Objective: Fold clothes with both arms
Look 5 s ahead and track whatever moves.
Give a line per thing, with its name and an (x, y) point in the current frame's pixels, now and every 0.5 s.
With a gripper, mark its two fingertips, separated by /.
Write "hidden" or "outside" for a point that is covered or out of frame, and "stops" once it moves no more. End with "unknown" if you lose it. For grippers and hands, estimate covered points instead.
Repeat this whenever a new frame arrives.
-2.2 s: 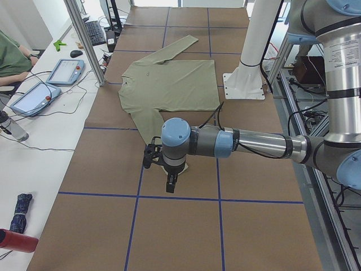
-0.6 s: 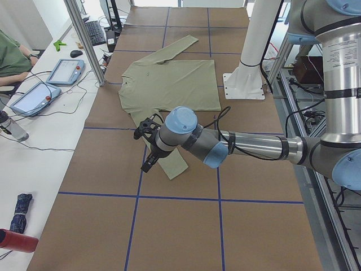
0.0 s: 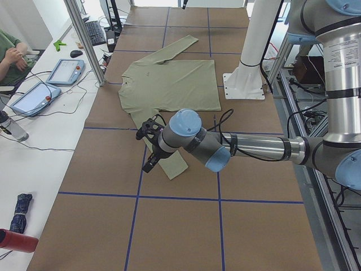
robot's right gripper: (183, 10)/(184, 8) (186, 23)/(188, 21) (189, 32)/(190, 30) (189, 35)/(190, 32) (188, 36)/(189, 34) (188, 37)/(189, 35) (188, 36)/(188, 36) (186, 34)/(186, 34) (176, 38)/(176, 38) (158, 41)/(158, 41) (139, 50)/(139, 50)

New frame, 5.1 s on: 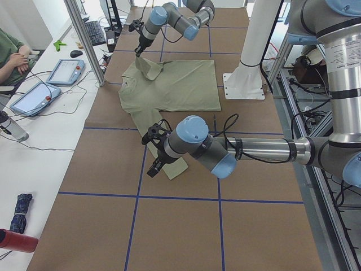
robot's left gripper: (150, 172)/(162, 156) (150, 173)/(162, 157) (150, 173)/(162, 157) (150, 173)/(162, 157) (138, 165)/(151, 150) (138, 151)/(151, 136) (154, 150)/(166, 136) (170, 163)/(180, 150) (181, 170)/(191, 159) (183, 172)/(193, 162) (182, 172)/(191, 163)
robot's right gripper: (138, 56)/(138, 56) (146, 72)/(146, 72) (148, 78)/(148, 78) (144, 82)/(150, 76) (134, 67)/(141, 60) (129, 33)/(133, 26) (142, 7)/(141, 2) (159, 1)/outside outside stops

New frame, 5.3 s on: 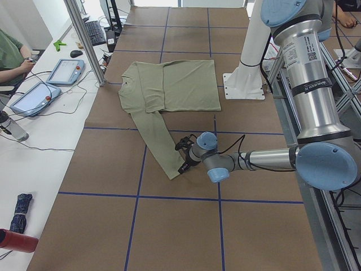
olive green long-sleeved shirt: (164, 96) (164, 96) (164, 95) (165, 93) (165, 91) (166, 89) (168, 87) stops
robot's left gripper: (181, 171)/(189, 163) (182, 169)/(187, 165) (180, 161)/(180, 161) (157, 135)/(157, 135) (139, 102)/(139, 102) (137, 75)/(137, 75) (153, 64)/(153, 64) (167, 62)/(167, 62) (170, 59)/(171, 58) (168, 63)/(172, 58) (164, 71)/(170, 62)

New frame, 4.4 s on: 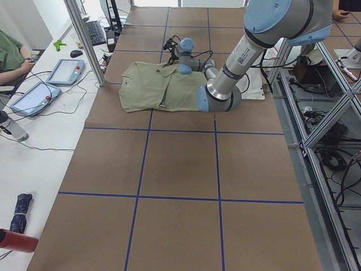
robot's left gripper: (169, 62)/(172, 58) (164, 70)/(170, 61) (168, 80)/(175, 71) (180, 90)/(184, 78) (199, 96)/(199, 85) (213, 105)/(211, 95) (219, 109)/(217, 100) (219, 111)/(217, 103) (219, 110)/(218, 104) (219, 110)/(218, 105) (219, 110)/(218, 106)
robot's right gripper: outside (165, 0)/outside (165, 16)/(166, 12) (182, 29)/(184, 26) (196, 42)/(199, 39) (204, 48)/(207, 46) stops

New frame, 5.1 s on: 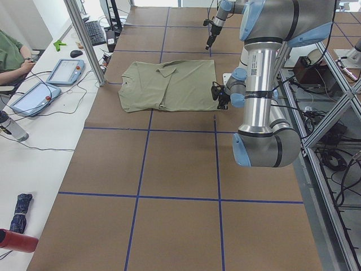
robot's left gripper: (218, 109)/(218, 107) (218, 105)/(218, 105) (217, 99)/(217, 99) (218, 96)/(218, 96) (218, 96)/(218, 96) (218, 96)/(218, 95) (218, 95)/(218, 95) (218, 95)/(218, 95) (221, 86)/(221, 86) (222, 67)/(222, 67) (192, 70)/(192, 70)
robot's right gripper: (206, 50)/(209, 48) (207, 53)/(210, 50) (209, 57)/(212, 54) (209, 60)/(213, 57) (209, 60)/(212, 58) (210, 61)/(212, 59) (210, 62)/(212, 60) (210, 62)/(210, 62) (210, 54)/(210, 54) (211, 35)/(211, 34) (192, 34)/(192, 33)

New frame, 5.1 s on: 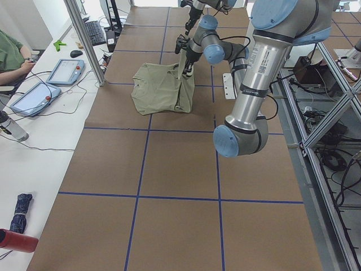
olive green long-sleeved shirt: (165, 87) (162, 87) (160, 88) stops
robot's left gripper: (183, 74)/(183, 74) (154, 83)/(154, 83) (141, 96)/(141, 96) (134, 106)/(134, 106) (133, 108)/(133, 108) (133, 108)/(134, 107) (143, 104)/(147, 94) (166, 107)/(168, 96) (175, 113)/(175, 104) (178, 112)/(178, 106) (179, 109)/(179, 108)
robot's right gripper: (185, 35)/(185, 35) (159, 44)/(159, 44) (144, 54)/(144, 54) (139, 57)/(140, 57) (139, 56)/(139, 56) (139, 57)/(140, 55) (139, 56)/(143, 50) stops

